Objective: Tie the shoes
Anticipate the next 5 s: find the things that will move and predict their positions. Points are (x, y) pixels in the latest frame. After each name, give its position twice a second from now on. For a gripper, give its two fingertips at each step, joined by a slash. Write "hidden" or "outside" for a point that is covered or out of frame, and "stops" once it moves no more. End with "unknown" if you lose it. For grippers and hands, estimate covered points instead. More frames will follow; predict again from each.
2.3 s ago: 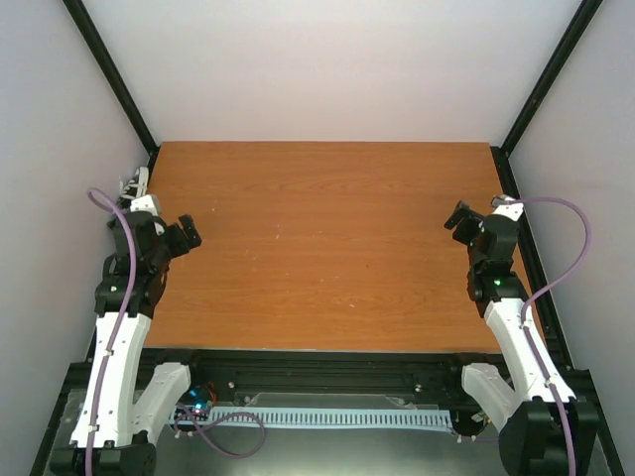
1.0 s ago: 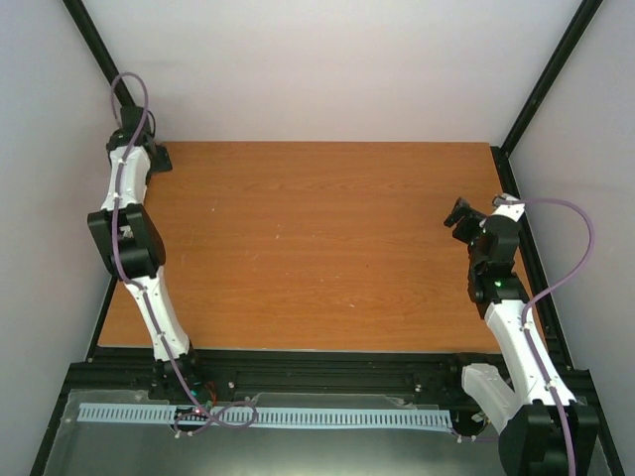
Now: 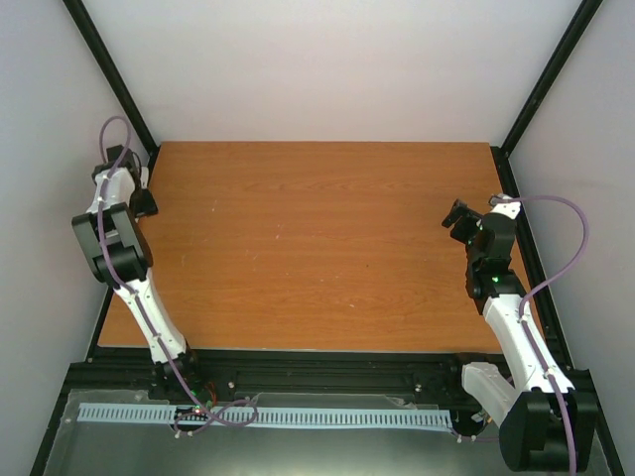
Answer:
black sneaker with white laces: (130, 198) (130, 198) (130, 198) (130, 198) (129, 198) (122, 198) (166, 188) (266, 230) (286, 236) (303, 251) (310, 258)
robot's left gripper: (119, 223)/(145, 216) (117, 218)/(140, 213) (114, 224)/(137, 219) (117, 224)/(139, 220) (124, 224)/(134, 223) (124, 223)/(133, 221) (166, 197)/(176, 196) (258, 245)/(267, 246) (299, 231)/(309, 234) (297, 269)/(305, 275) (299, 251)/(336, 263)
robot's right gripper: (458, 201)/(493, 219) (457, 202)/(492, 219) (456, 201)/(490, 219) (454, 201)/(488, 218) (453, 201)/(487, 218) (453, 201)/(487, 217) (453, 202)/(487, 218) (440, 205)/(474, 218) (436, 206)/(470, 218) (433, 207)/(466, 218) (414, 207)/(445, 213)

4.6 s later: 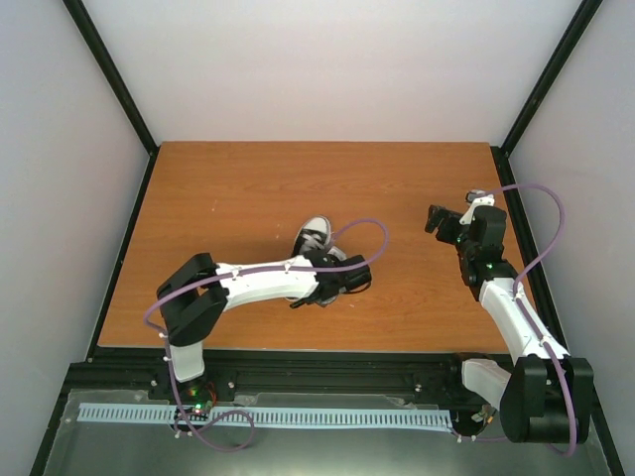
black sneaker with white laces: (309, 258) (311, 259) (312, 258) (280, 236) (308, 239) (320, 254) (316, 264) stops
robot's left gripper: (297, 271)/(317, 285) (289, 259)/(324, 269) (300, 282)/(304, 283) (277, 232)/(278, 233) (338, 229)/(339, 229) (307, 275)/(308, 275) (299, 258)/(334, 271) (267, 226)/(300, 231) (257, 243)/(289, 249) (252, 259)/(283, 260) (275, 236)/(301, 244)
robot's right gripper: (431, 207)/(465, 218) (404, 210)/(434, 214) (390, 217)/(419, 220) (355, 228)/(382, 224) (392, 224)/(426, 229) (375, 247)/(405, 247) (378, 262)/(404, 266) (370, 263)/(396, 266) (362, 256)/(383, 253) (364, 258)/(369, 257) (371, 228)/(372, 228)

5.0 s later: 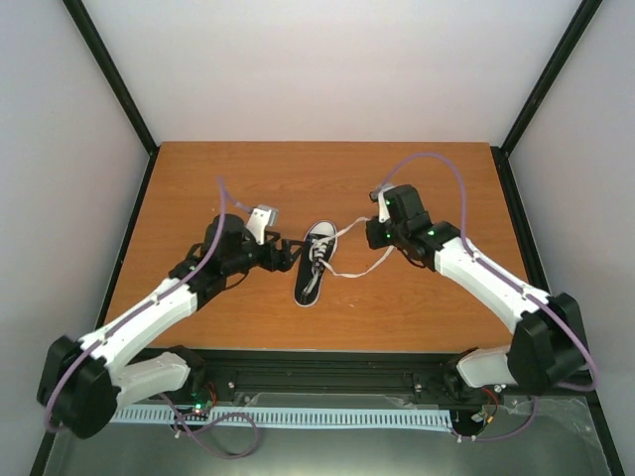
robot's left gripper: (281, 236)/(306, 245) (330, 236)/(343, 249) (340, 239)/(341, 240) (320, 234)/(320, 234) (304, 247)/(304, 247) (301, 248)/(301, 248) (298, 250)/(298, 250) (331, 239)/(331, 239) (340, 252)/(341, 253) (341, 255)/(343, 257) (336, 248)/(340, 252)
robot's right gripper: (370, 225)/(371, 225) (362, 223)/(363, 223) (361, 224)/(362, 224) (345, 214)/(366, 211) (367, 249)/(399, 252) (369, 264)/(399, 268) (379, 266)/(379, 266) (360, 243)/(361, 243) (348, 225)/(348, 225) (346, 218)/(346, 218) (346, 219)/(346, 219)

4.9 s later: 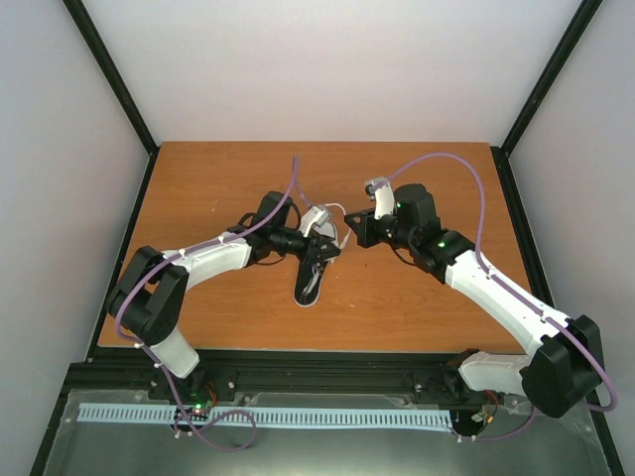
robot's left gripper: (336, 249)/(340, 253) (337, 247)/(342, 252) (339, 251)/(340, 251) (332, 251)/(332, 251) (326, 246)/(326, 246) stops
robot's right gripper: (345, 218)/(346, 218) (346, 216)/(346, 216) (344, 215)/(345, 215) (334, 216)/(335, 216) (341, 217)/(365, 218) (327, 233)/(345, 219) (310, 244)/(323, 229) (305, 258)/(318, 245) (330, 257)/(346, 244) (336, 255)/(351, 248) (318, 244)/(329, 229)

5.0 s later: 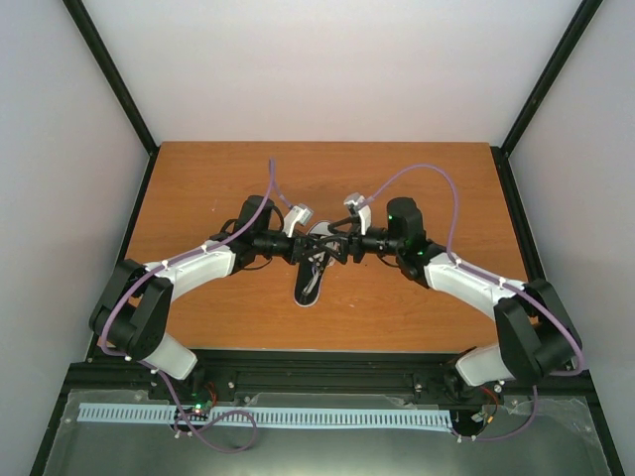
robot's right gripper: (316, 244)/(327, 229) (310, 253)/(318, 243) (308, 261)/(316, 252) (310, 264)/(317, 255) (312, 263)/(317, 258) (316, 258)/(316, 257) (321, 260)/(327, 256) (316, 253)/(326, 245) (314, 254)/(322, 247) (314, 252)/(314, 252) (329, 255)/(329, 255)

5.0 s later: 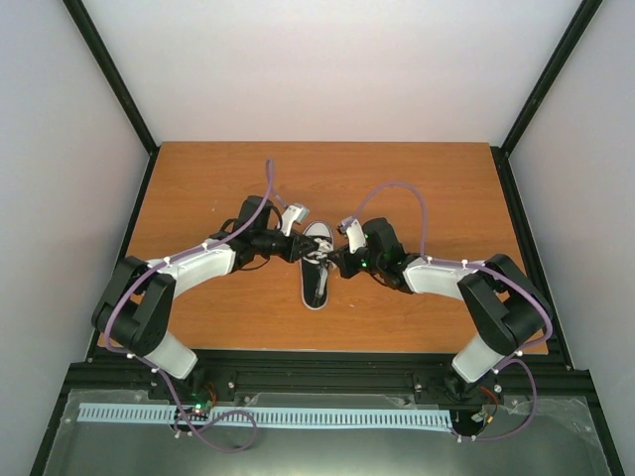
robot's left gripper: (317, 246)/(317, 246) (323, 251)/(323, 251) (324, 252)/(324, 252) (324, 251)/(324, 251) (324, 251)/(324, 251) (324, 251)/(324, 251) (307, 238)/(319, 244) (306, 255)/(311, 258) (318, 260)/(323, 263) stops
robot's right gripper: (329, 256)/(330, 255) (331, 265)/(348, 256) (314, 249)/(329, 234) (309, 260)/(321, 247) (311, 266)/(322, 255) (316, 262)/(320, 259) (322, 263)/(322, 263) (321, 261)/(321, 261) (319, 253)/(319, 253) stops

